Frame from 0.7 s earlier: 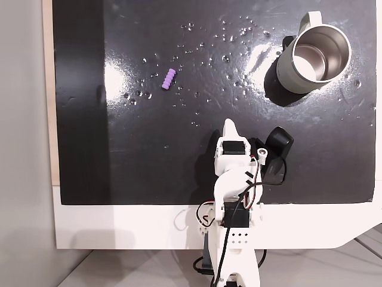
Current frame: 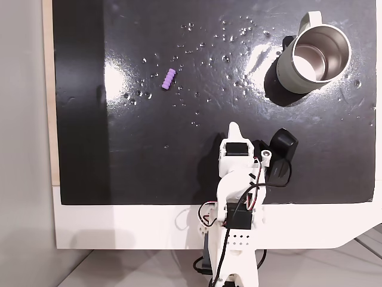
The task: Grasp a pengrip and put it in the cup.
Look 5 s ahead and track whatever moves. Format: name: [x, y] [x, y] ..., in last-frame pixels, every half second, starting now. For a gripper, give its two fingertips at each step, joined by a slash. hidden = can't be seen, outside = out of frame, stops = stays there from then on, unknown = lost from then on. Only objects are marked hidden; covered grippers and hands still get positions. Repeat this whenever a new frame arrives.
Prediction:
gripper: [235, 128]/[235, 128] [227, 113]/[227, 113] [211, 78]/[211, 78] [196, 61]/[196, 61] [179, 54]/[179, 54] [174, 64]/[153, 53] [181, 81]/[163, 73] [176, 83]/[170, 79] [174, 81]/[174, 81] [198, 42]/[198, 41] [312, 33]/[312, 33]

